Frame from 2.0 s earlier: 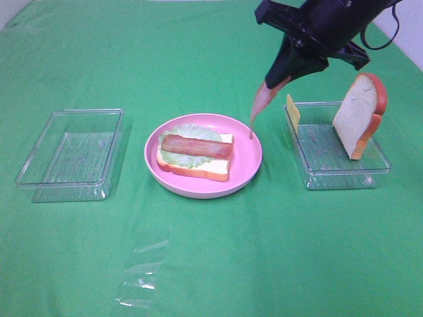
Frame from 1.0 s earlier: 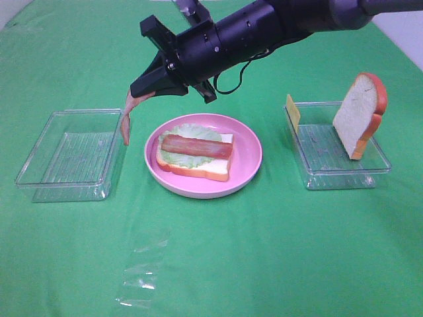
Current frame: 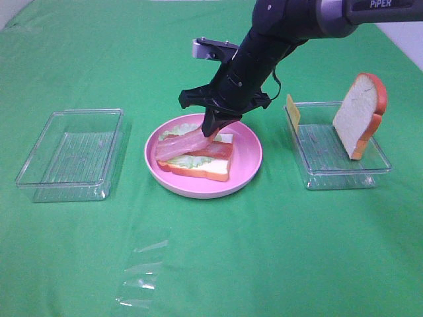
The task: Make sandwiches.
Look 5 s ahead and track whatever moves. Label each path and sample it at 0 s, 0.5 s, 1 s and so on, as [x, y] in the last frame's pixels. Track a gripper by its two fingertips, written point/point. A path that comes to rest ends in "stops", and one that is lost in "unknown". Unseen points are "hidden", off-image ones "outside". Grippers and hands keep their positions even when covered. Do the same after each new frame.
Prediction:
bacon strip: [186, 143] [190, 144] [193, 145] [197, 146] stops
yellow cheese slice: [293, 114] [293, 114] [293, 114] [293, 114] [293, 114] [293, 114] [293, 114] [295, 116] [275, 102] [232, 84] [190, 111]
black robot gripper: [204, 134]/[208, 137] [220, 118]/[241, 119] [235, 103]/[274, 102] [250, 89]/[305, 87] [260, 102]/[306, 103] [270, 114]/[306, 118] [278, 115]/[301, 116] [290, 117]/[299, 118] [275, 97]/[278, 99] [234, 71]/[237, 77] [191, 100]/[193, 106]

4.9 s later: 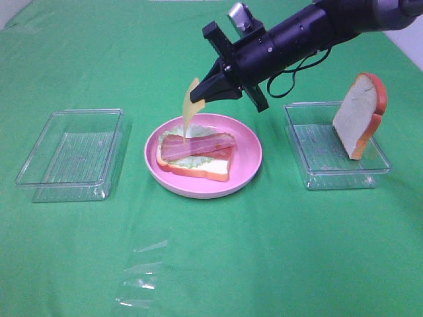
yellow cheese slice: [191, 107] [185, 135] [198, 146] [201, 149] stops
white bread slice: [360, 116] [360, 116] [360, 116] [360, 116] [360, 116] [360, 116] [361, 116] [361, 116] [355, 94] [345, 62] [308, 45]
black robot gripper: [190, 96]/[193, 102] [193, 127]/[196, 132] [204, 133]/[222, 139] [214, 93]/[260, 100] [267, 86]/[322, 94] [332, 89]/[390, 98] [352, 97]/[394, 99] [362, 101]/[383, 94] [357, 79]/[379, 74] [350, 45]/[372, 42] [318, 28]/[337, 32]

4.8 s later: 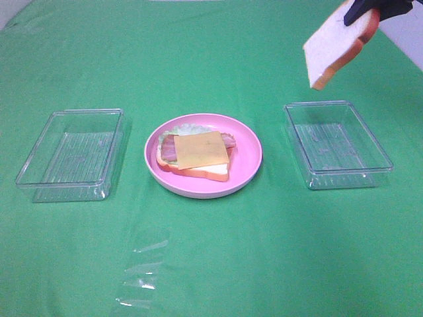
white bread slice: [340, 43] [261, 48] [202, 71] [195, 99] [189, 128] [193, 133] [197, 138] [200, 142] stops
black robot gripper: [346, 25]/[368, 24] [276, 33]/[293, 44] [214, 59]/[229, 68] [207, 88]/[221, 96] [200, 116]/[214, 124] [207, 119]/[229, 131] [214, 121]/[243, 137] [226, 118]/[265, 136] [270, 103]/[326, 113] [333, 119]/[392, 121] [375, 171]/[414, 174]

